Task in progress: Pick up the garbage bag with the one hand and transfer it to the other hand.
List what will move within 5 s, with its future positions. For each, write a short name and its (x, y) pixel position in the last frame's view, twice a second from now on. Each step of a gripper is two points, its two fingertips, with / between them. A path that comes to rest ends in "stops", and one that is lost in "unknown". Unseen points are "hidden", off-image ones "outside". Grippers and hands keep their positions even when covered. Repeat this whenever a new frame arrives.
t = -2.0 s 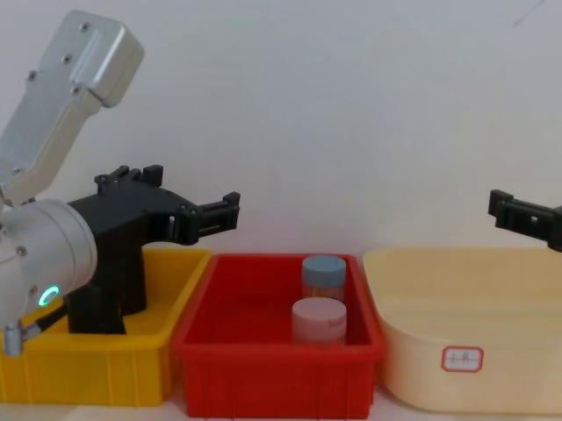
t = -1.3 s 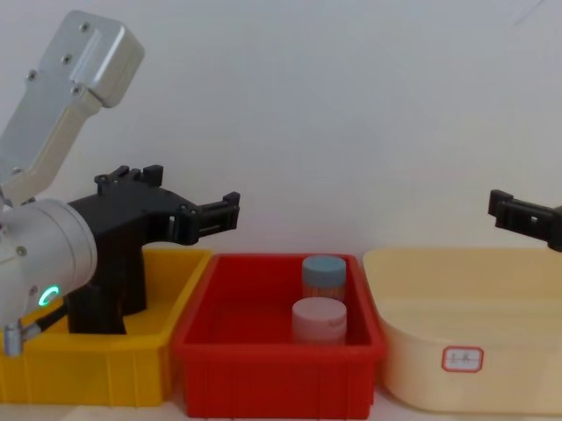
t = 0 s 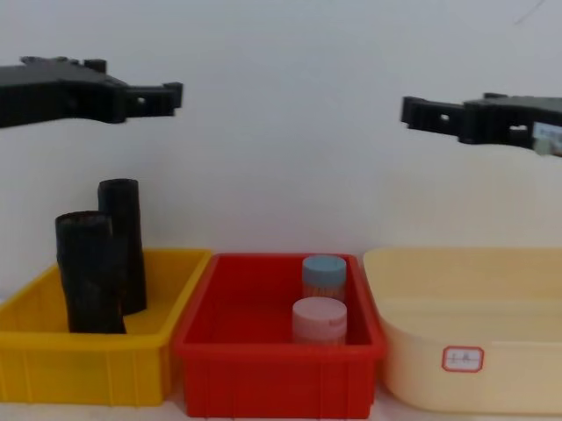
black garbage bag roll: (92, 288) (92, 288) (92, 288) (92, 288) (92, 288) (92, 288) (96, 287) (101, 287) stops
left gripper: (176, 98)/(97, 72) (106, 132)/(38, 106) (61, 213)/(4, 190) (68, 242)/(15, 223) (75, 257)/(39, 236) (112, 271)/(83, 248) (127, 273)/(105, 253) (135, 273)/(121, 256) (140, 273)/(131, 259) stops
right gripper: (408, 112)/(489, 104) (347, 129)/(404, 124) (306, 176)/(357, 170) (285, 205)/(337, 196) (272, 218)/(324, 210) (273, 240)/(323, 230) (275, 257)/(324, 246) (275, 272)/(324, 261) (279, 286)/(326, 274) (286, 296)/(329, 284) (281, 305)/(326, 291)

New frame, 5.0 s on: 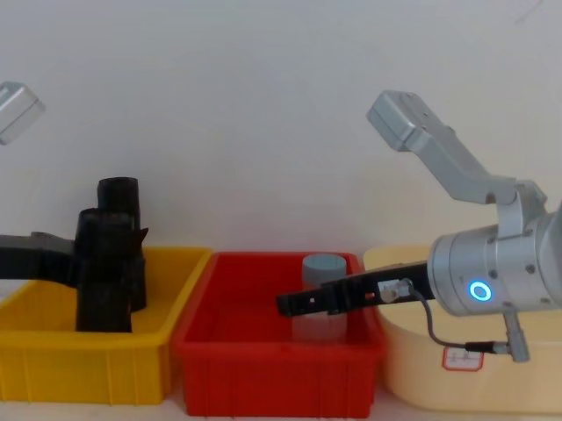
black garbage bag roll: (105, 287) (105, 287) (105, 287) (106, 286) (110, 265) (125, 180) (165, 122) (249, 115) (359, 129) (417, 136) (428, 135)
pink-lidded toothpick jar: (319, 339) (319, 339) (316, 340) (314, 340) (318, 321) (342, 236) (405, 158) (488, 159) (515, 217) (498, 307) (485, 310)
left gripper: (140, 272)/(133, 261) (140, 272)/(133, 261) (140, 272)/(133, 261) (140, 270)/(133, 260) (144, 249)/(137, 239) (159, 159)/(150, 152) (197, 97)/(186, 93) (279, 88)/(264, 84) (388, 99)/(367, 94) (449, 106)/(425, 100) (461, 106)/(436, 99)
right gripper: (281, 305)/(326, 291) (278, 314)/(321, 299) (279, 319)/(303, 309) (279, 322)/(291, 315) (283, 302)/(296, 296) (308, 209)/(320, 205) (370, 127)/(380, 124) (450, 129)/(458, 125) (480, 187)/(486, 182) (475, 212)/(516, 197) (472, 217)/(515, 203)

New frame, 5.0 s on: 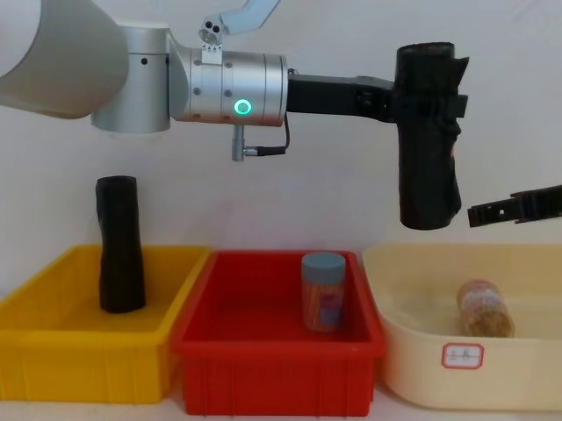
left gripper: (461, 106)/(436, 99) (465, 106)/(440, 99) (465, 106)/(441, 99) (465, 106)/(441, 99) (465, 106)/(441, 99) (465, 106)/(441, 99) (465, 106)/(441, 99) (465, 106)/(441, 99) (465, 106)/(441, 99) (466, 107)/(440, 99) (472, 109)/(436, 96)
right gripper: (472, 217)/(515, 203) (451, 219)/(498, 204) (425, 211)/(479, 192) (411, 195)/(470, 177) (419, 192)/(463, 179) (402, 183)/(445, 173) (385, 174)/(426, 167) (374, 171)/(407, 165) (380, 170)/(391, 166) (383, 169)/(392, 166) (391, 170)/(400, 166)

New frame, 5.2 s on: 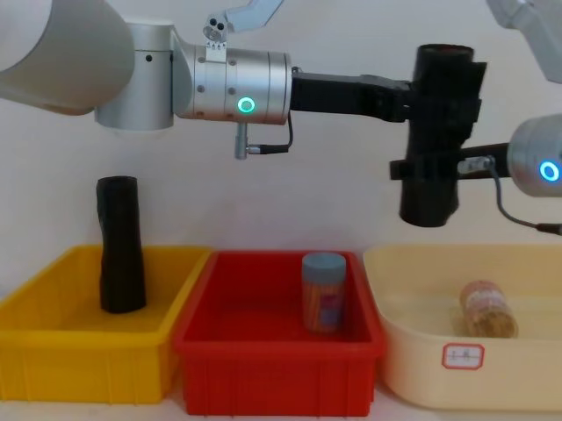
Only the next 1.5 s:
black garbage bag roll: (437, 134) (495, 147) (519, 205) (520, 282)
pink-lidded toothpick jar: (488, 311) (488, 311) (474, 312) (458, 312)
right gripper: (394, 170)/(403, 167) (452, 177)/(459, 173) (490, 187)/(508, 182) (492, 193)/(524, 186)

